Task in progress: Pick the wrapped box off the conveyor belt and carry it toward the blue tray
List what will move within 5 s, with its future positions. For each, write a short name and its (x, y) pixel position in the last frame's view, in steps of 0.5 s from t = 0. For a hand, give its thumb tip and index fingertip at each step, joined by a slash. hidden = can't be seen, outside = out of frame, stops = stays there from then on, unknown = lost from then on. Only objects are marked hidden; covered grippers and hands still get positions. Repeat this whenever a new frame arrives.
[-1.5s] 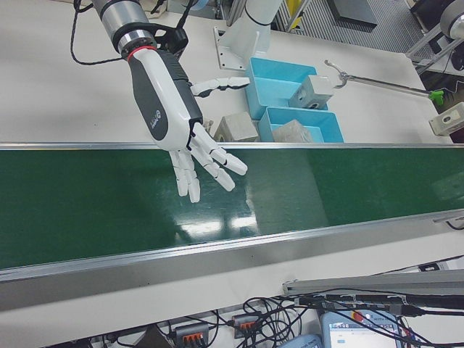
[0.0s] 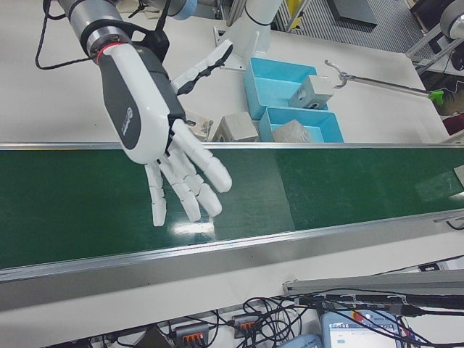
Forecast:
plastic-wrapped box: (463, 175) (460, 175) (458, 175) (456, 175) (454, 174) (450, 173) (447, 172) (443, 171) (438, 171) (432, 171) (427, 171)
five-fingered robot hand: (231, 43)/(228, 188) (247, 77)/(253, 198) (263, 111)/(278, 209) (254, 110)/(267, 198) (245, 108)/(255, 187) (246, 110)/(255, 183) (250, 112)/(259, 182) (253, 115)/(263, 186) (256, 119)/(267, 189) (257, 120)/(267, 198) (257, 121)/(267, 197)

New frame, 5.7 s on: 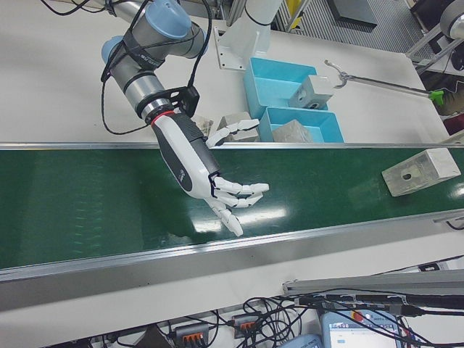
plastic-wrapped box: (421, 172) (410, 172) (399, 173) (392, 173) (383, 173) (371, 174) (361, 175) (350, 175) (339, 176) (329, 176) (319, 176)
small white box: (311, 94) (311, 94) (311, 94) (310, 93) (344, 104) (445, 137) (452, 140) stops
reacher tool with green handle: (384, 84) (391, 85) (396, 86) (387, 90) (388, 95) (406, 100) (402, 106) (418, 107) (434, 106) hidden hidden
five-fingered robot hand: (259, 122)/(269, 187) (260, 121)/(271, 187) (262, 123)/(272, 188) (263, 132)/(275, 193) (265, 136)/(278, 198) (267, 130)/(280, 205) (268, 134)/(282, 203) (273, 130)/(288, 197) (277, 127)/(293, 193) (278, 130)/(294, 195) (280, 134)/(294, 197)
human hand: outside outside (447, 103)/(440, 104) (442, 104)/(434, 108) (441, 108)/(434, 112) (447, 115)/(442, 117) (446, 106)/(449, 116) outside outside outside outside

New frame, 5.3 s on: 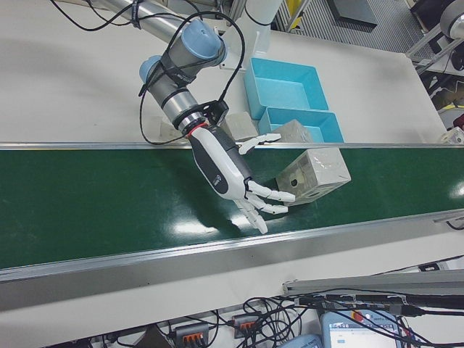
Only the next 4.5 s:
plastic-wrapped box: (314, 176) (301, 176) (287, 176) (286, 167) (289, 157) (297, 140) (339, 83) (340, 70) (325, 72) (309, 75)
reacher tool with green handle: hidden hidden (402, 87) (399, 88) (394, 89) (390, 90) stops
five-fingered robot hand: (281, 136)/(294, 198) (279, 139)/(292, 201) (277, 143)/(289, 204) (281, 137)/(289, 196) (288, 127)/(290, 183) (299, 112)/(297, 164) (336, 55)/(341, 106) (345, 44)/(358, 93) (342, 51)/(364, 96) (340, 59)/(370, 100)

